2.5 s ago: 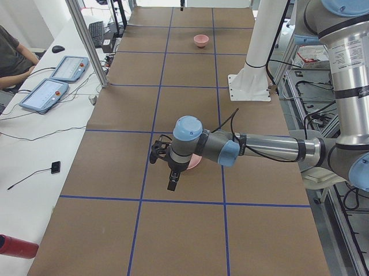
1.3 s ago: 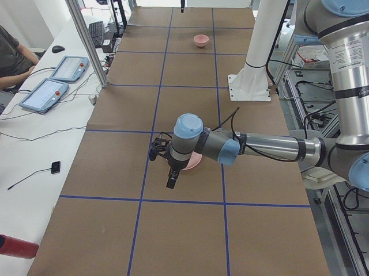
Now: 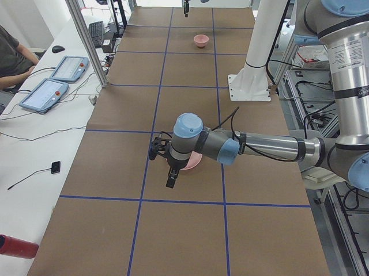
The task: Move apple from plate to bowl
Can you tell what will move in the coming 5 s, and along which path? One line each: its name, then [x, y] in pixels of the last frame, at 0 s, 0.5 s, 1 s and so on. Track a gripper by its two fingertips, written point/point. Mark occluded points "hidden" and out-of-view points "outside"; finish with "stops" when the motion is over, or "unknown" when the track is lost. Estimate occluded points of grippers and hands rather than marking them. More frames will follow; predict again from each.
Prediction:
small pink bowl: [201, 41] [201, 41] [201, 41] [201, 41] [201, 41] [201, 41] [196, 43] [190, 46] [183, 50] [168, 66] [162, 76]
robot's right gripper: [186, 18]/[185, 15] [187, 19]/[186, 16] [188, 23]/[187, 20] [193, 35]/[193, 32] [199, 37]/[199, 34] [201, 40]/[200, 37] [202, 40]/[202, 40] [201, 40]/[201, 40] [184, 49]/[184, 49] [168, 64]/[168, 64] [165, 76]/[165, 76]

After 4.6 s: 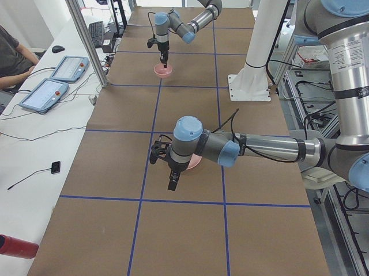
small pink bowl: [163, 71] [162, 77] [163, 79] stops
red and yellow apple: hidden hidden hidden [183, 154] [183, 154] [183, 154] [183, 154] [183, 154] [183, 154] [180, 132] [176, 106]
robot's left gripper: [171, 188]/[176, 170] [171, 188]/[176, 169] [171, 187]/[175, 168] [174, 169]/[176, 152] [181, 155]/[184, 141] [183, 156]/[186, 142] [180, 158]/[183, 144] [178, 161]/[181, 147] [179, 162]/[182, 148] [182, 157]/[185, 145] [178, 113]/[180, 104]
robot's right gripper: [165, 69]/[165, 69] [165, 77]/[165, 76] [164, 78]/[165, 76] [162, 61]/[166, 57] [167, 47]/[170, 43] [167, 45]/[170, 42] [167, 45]/[170, 41] [168, 45]/[171, 42] [168, 45]/[171, 42] [168, 45]/[170, 41] [170, 35]/[172, 32]

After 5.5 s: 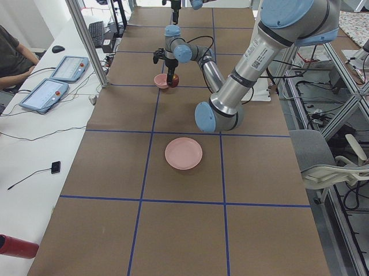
red and yellow apple: [172, 81] [165, 72] [164, 72] [164, 73] [164, 75] [164, 77] stops
robot's left gripper: [170, 86]/[172, 78] [161, 75]/[163, 68] [163, 78]/[164, 71] [163, 79]/[164, 72] [163, 80]/[164, 72] [163, 80]/[164, 72] [167, 82]/[168, 72] [164, 116]/[171, 104] [158, 151]/[167, 137] [159, 158]/[167, 143] [159, 162]/[165, 145]
robot's right gripper: [175, 28]/[176, 25] [175, 29]/[176, 25] [175, 29]/[176, 25] [175, 29]/[177, 26] [175, 29]/[176, 26] [175, 30]/[176, 26] [175, 29]/[176, 25] [174, 20]/[174, 16] [175, 16]/[175, 12] stops

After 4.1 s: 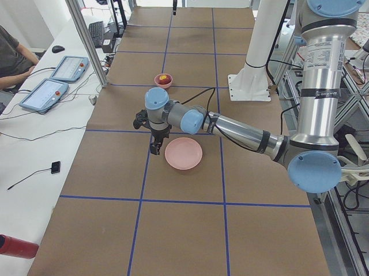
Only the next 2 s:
robot's left gripper: [158, 153]/[167, 138] [159, 159]/[167, 143] [159, 162]/[165, 145] [160, 157]/[166, 141] [161, 156]/[167, 139]

